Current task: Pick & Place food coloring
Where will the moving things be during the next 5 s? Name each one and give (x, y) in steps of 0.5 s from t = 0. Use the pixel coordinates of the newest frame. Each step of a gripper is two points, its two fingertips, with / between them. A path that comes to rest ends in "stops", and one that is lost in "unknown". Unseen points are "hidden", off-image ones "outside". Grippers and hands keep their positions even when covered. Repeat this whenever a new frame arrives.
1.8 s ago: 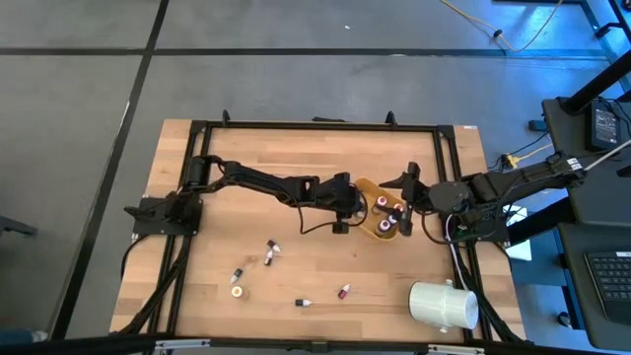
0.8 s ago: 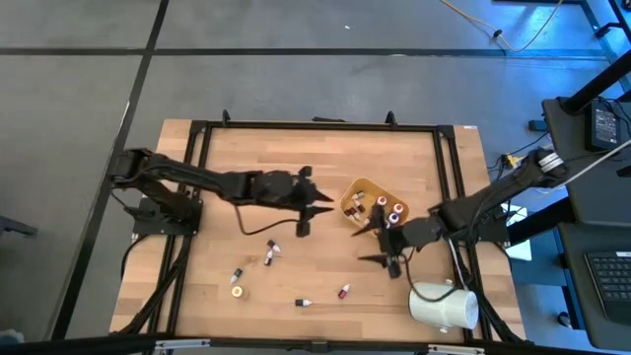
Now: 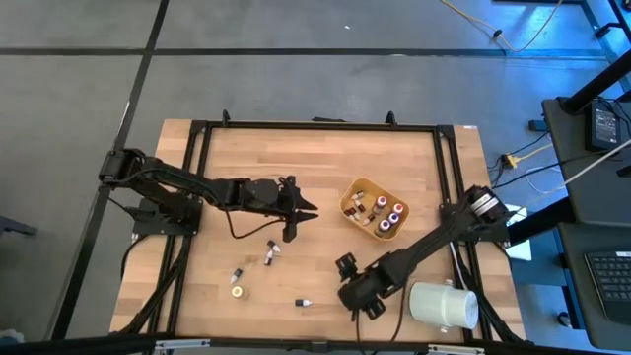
red food coloring bottle: hidden hidden hidden (318, 288) (321, 290) (320, 290) (317, 289) (321, 272) (326, 248) hidden hidden
robot's left gripper: (318, 209)/(318, 215) (316, 211)/(317, 217) (315, 211)/(316, 217) (306, 238)/(305, 244) (301, 251)/(300, 257) (298, 256)/(297, 262) (297, 255)/(296, 261) (296, 257)/(295, 263) (294, 257)/(293, 263) (290, 258)/(290, 264) (278, 254)/(277, 261)
robot's right gripper: (352, 299)/(343, 282) (347, 291)/(341, 282) (346, 286)/(345, 286) (345, 289)/(343, 285) (330, 286)/(325, 275) (327, 296)/(321, 285) (321, 296)/(316, 286) (320, 279)/(318, 276) (343, 224)/(342, 220) (352, 202)/(352, 198) (352, 205)/(352, 200)

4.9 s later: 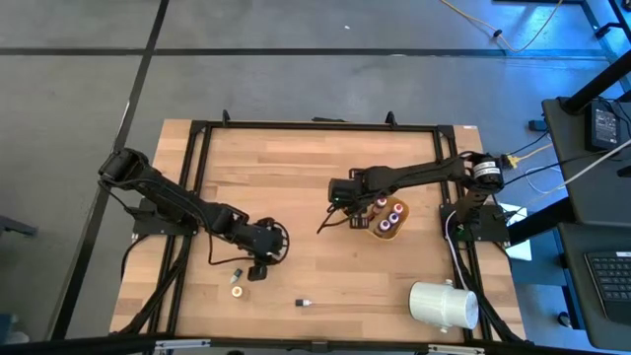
robot's left gripper: (280, 256)/(279, 263) (275, 252)/(274, 264) (272, 256)/(270, 268) (274, 253)/(270, 265) (275, 243)/(271, 255) (275, 239)/(272, 249) (274, 243)/(272, 248) (281, 243)/(280, 248) (311, 232)/(311, 237) (324, 229)/(323, 234) (324, 234)/(324, 239)
robot's right gripper: (352, 205)/(352, 201) (351, 205)/(351, 200) (351, 207)/(351, 198) (351, 208)/(352, 200) (343, 208)/(345, 199) (343, 208)/(345, 199) (334, 198)/(336, 189) (335, 221)/(336, 211) (338, 238)/(336, 227) (336, 239)/(334, 228) (331, 238)/(330, 227)

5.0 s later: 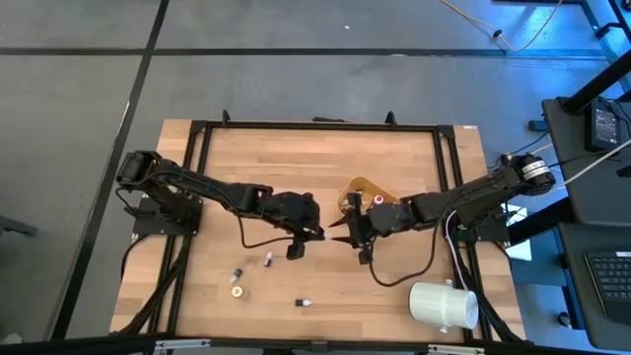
robot's left gripper: (324, 234)/(324, 239) (331, 232)/(330, 237) (330, 231)/(329, 237) (308, 234)/(308, 245) (294, 240)/(294, 250) (277, 248)/(280, 257) (275, 253)/(278, 263) (276, 249)/(280, 262) (268, 247)/(275, 259) (262, 253)/(271, 264) (266, 257)/(272, 266)
robot's right gripper: (331, 238)/(330, 227) (330, 237)/(329, 227) (330, 234)/(330, 230) (350, 213)/(351, 209) (350, 208)/(351, 203) stops

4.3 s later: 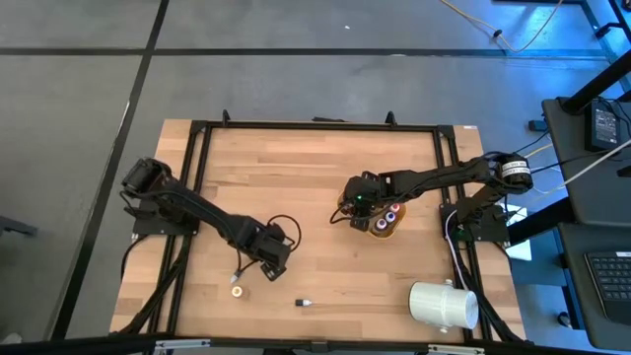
robot's left gripper: (264, 251)/(273, 263) (265, 256)/(273, 268) (265, 257)/(268, 262) (283, 242)/(285, 245) (322, 236)/(323, 240) (334, 236)/(334, 241) (335, 232)/(335, 237) (334, 234)/(334, 238) (325, 237)/(326, 250) (313, 256)/(311, 268) (311, 267)/(307, 281)
robot's right gripper: (350, 209)/(352, 201) (349, 209)/(352, 201) (349, 209)/(352, 201) (337, 211)/(338, 202) (333, 236)/(331, 226) (334, 239)/(332, 228) (337, 237)/(336, 231) (337, 237)/(336, 233) (346, 230)/(345, 226) (353, 203)/(354, 200) (355, 203)/(356, 199)

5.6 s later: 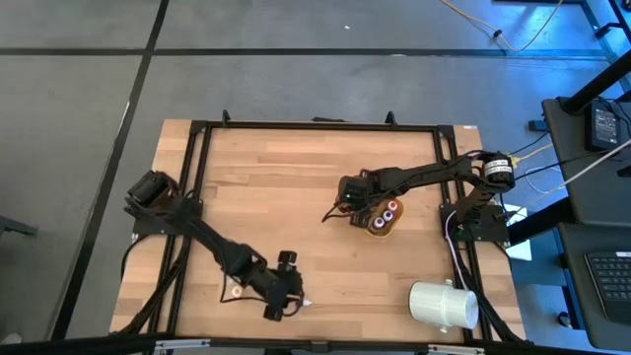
black food coloring bottle: (304, 303) (304, 303) (304, 303) (303, 300) (306, 290) (321, 260) (336, 230) (339, 223) (339, 222) (340, 221) hidden
robot's left gripper: (302, 284)/(299, 298) (304, 290)/(301, 305) (304, 294)/(300, 308) (304, 298)/(302, 307) (306, 289)/(305, 294) (323, 239)/(323, 244) (339, 227)/(340, 232) (340, 218)/(341, 223) (337, 219)/(338, 225) (337, 220)/(338, 226) (326, 219)/(328, 231)
robot's right gripper: (354, 206)/(355, 201) (353, 209)/(355, 203) (352, 211)/(356, 201) (352, 211)/(356, 201) (351, 209)/(355, 199) (340, 232)/(336, 220) (341, 230)/(337, 217) (344, 230)/(340, 218) (341, 226)/(338, 216) (340, 224)/(339, 221) (354, 213)/(353, 209)

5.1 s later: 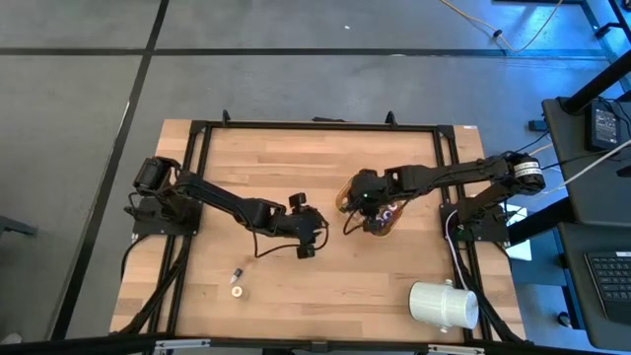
robot's left gripper: (319, 219)/(322, 231) (294, 238)/(295, 250) (281, 242)/(282, 254) (253, 241)/(259, 250) (235, 262)/(245, 269) (234, 271)/(244, 276) (235, 270)/(241, 274) (255, 244)/(258, 247) (311, 213)/(313, 217) (330, 210)/(331, 215) (333, 210)/(333, 216)
robot's right gripper: (355, 209)/(355, 206) (356, 202)/(356, 198) (356, 201)/(357, 197) (356, 203)/(357, 196) (356, 203)/(357, 196) (356, 205)/(357, 197) (356, 205)/(357, 197) (348, 201)/(349, 193) (342, 208)/(341, 199) (338, 222)/(336, 212) (334, 217)/(333, 207)

